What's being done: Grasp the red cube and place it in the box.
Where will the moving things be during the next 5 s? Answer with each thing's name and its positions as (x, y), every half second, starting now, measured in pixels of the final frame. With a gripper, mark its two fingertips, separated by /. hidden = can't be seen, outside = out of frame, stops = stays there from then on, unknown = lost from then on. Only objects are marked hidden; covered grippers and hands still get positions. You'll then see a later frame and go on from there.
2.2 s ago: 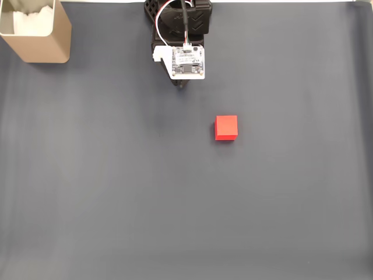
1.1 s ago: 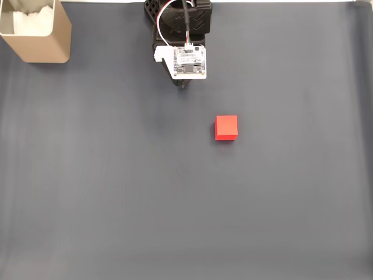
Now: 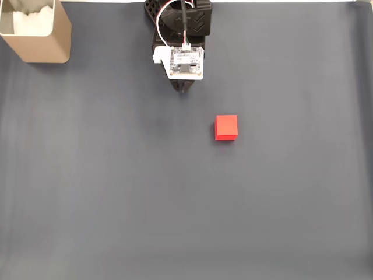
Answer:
black robot gripper: (178, 90)/(183, 93) (180, 106)/(185, 108) (180, 110)/(186, 111) (179, 103)/(186, 105) (181, 92)/(191, 94) (190, 88)/(207, 90) (201, 92)/(225, 92) (206, 99)/(234, 98) (212, 107)/(240, 106) (211, 113)/(241, 111) (210, 117)/(242, 117)

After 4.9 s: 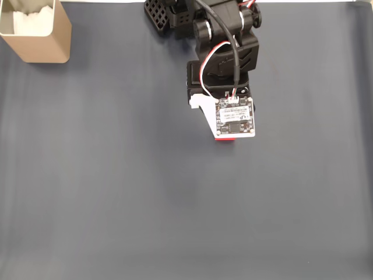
red cube: (226, 128) hidden hidden hidden hidden hidden hidden (226, 128) (223, 129) (223, 129) (218, 130)
black robot gripper: (210, 117)/(242, 116) (210, 119)/(242, 118) (210, 123)/(241, 122) (210, 126)/(240, 124) (211, 128)/(241, 126) (211, 129)/(241, 127) (210, 128)/(240, 125) (212, 129)/(238, 127) (212, 130)/(233, 128) (212, 131)/(234, 128) (206, 131)/(229, 129)

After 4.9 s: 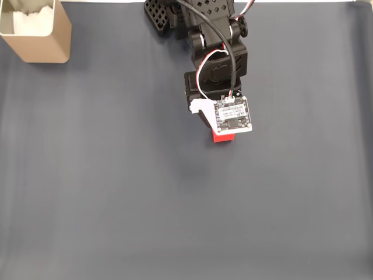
red cube: (223, 129) (197, 133) (169, 131) (128, 111) (88, 91) (49, 73) (21, 55) (17, 34) (21, 17) (23, 8) (22, 3)
black robot gripper: (212, 131)/(234, 128) (185, 132)/(209, 133) (156, 130)/(181, 133) (119, 109)/(140, 117) (82, 89)/(100, 101) (47, 70)/(59, 86) (23, 53)/(28, 70) (18, 32)/(20, 49) (22, 15)/(24, 31) (23, 7)/(24, 22) (22, 1)/(22, 15)

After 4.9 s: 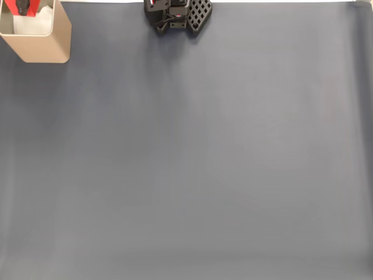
red cube: (22, 3) (20, 3) (18, 4) (16, 5) (27, 23) (33, 32) (34, 29) stops
black robot gripper: (23, 1)/(23, 15) (21, 2)/(21, 16) (19, 2)/(19, 17) (17, 3)/(17, 17) (18, 4)/(16, 26) (19, 5)/(16, 30) (20, 5)/(17, 28) (21, 5)/(18, 26) outside outside (42, 44)/(44, 51)

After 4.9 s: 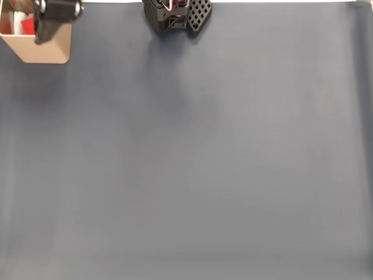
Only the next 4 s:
black robot gripper: (37, 38)/(38, 44) (64, 71)/(69, 78) (116, 94)/(122, 99) (162, 103)/(169, 106) (182, 101)/(188, 103) (181, 96)/(187, 99) (178, 89)/(182, 92) (178, 86)/(184, 88) (178, 86)/(183, 88)

